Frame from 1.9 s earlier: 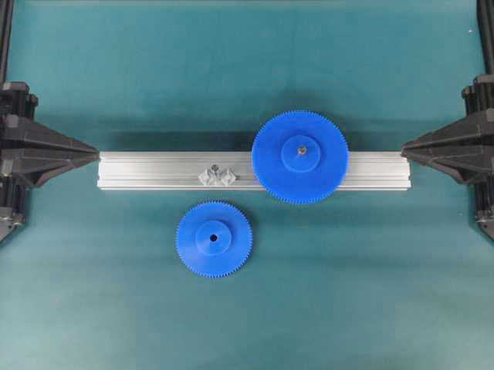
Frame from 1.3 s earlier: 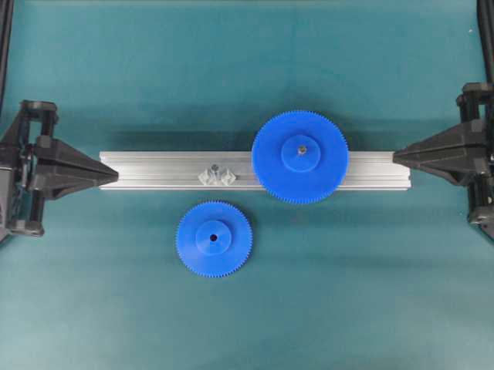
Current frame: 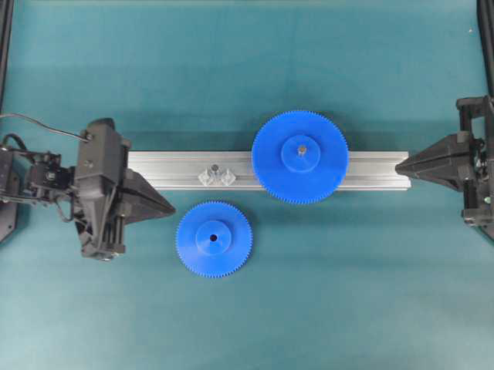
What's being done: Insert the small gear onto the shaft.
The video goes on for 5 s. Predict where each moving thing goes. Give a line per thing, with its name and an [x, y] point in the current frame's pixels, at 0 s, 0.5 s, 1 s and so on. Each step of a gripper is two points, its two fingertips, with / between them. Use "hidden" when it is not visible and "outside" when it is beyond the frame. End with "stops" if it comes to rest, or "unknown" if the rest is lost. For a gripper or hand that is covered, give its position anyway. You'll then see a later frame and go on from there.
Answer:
robot's left gripper: [174, 210]/[173, 214] [191, 217]/[191, 221] [208, 229]/[208, 232] [216, 233]/[216, 236] [220, 234]/[220, 237] [221, 234]/[221, 237] [219, 234]/[219, 237] [221, 232]/[220, 239] [227, 212]/[222, 261] [224, 213]/[220, 262] [220, 214]/[216, 262]

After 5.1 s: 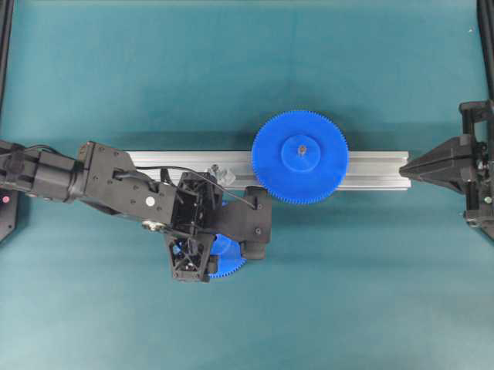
small blue gear: [214, 239] [214, 239] [214, 239] [214, 239] [214, 239] [214, 239] [214, 239] [214, 239] [214, 238] [215, 235] [215, 227]
robot's left gripper: [220, 213]/[216, 261] [220, 214]/[216, 262] [221, 214]/[218, 262] [221, 214]/[218, 262] [221, 215]/[219, 262] [220, 220]/[219, 258] [220, 220]/[218, 257] [221, 220]/[219, 258] [220, 217]/[217, 255] [221, 211]/[218, 252] [220, 207]/[216, 249]

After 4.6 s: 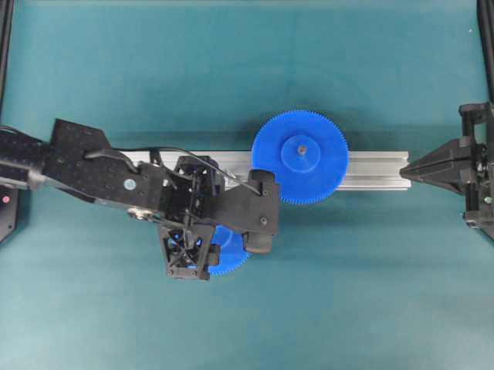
small blue gear: [215, 234] [215, 225] [216, 216] [216, 207] [217, 184] [217, 169] [219, 168] [217, 169] stops
robot's left gripper: [222, 210]/[219, 251] [221, 206]/[217, 248] [221, 196]/[218, 238] [223, 181]/[220, 223] [224, 158]/[221, 199] [224, 143]/[221, 184] [228, 145]/[225, 185] [221, 150]/[218, 188] stops

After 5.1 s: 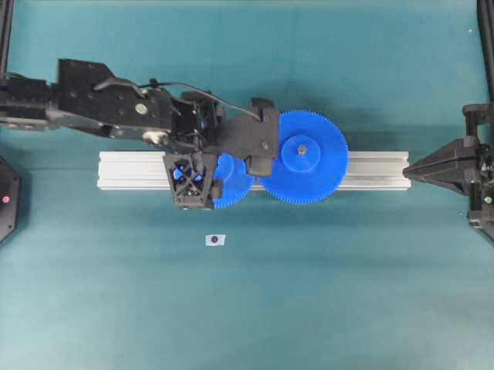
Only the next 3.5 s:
robot's left gripper: [221, 146]/[218, 193] [224, 145]/[221, 194] [225, 144]/[222, 193] [227, 140]/[225, 190] [225, 127]/[226, 181] [222, 122]/[223, 178] [222, 126]/[223, 182] [220, 129]/[221, 184]

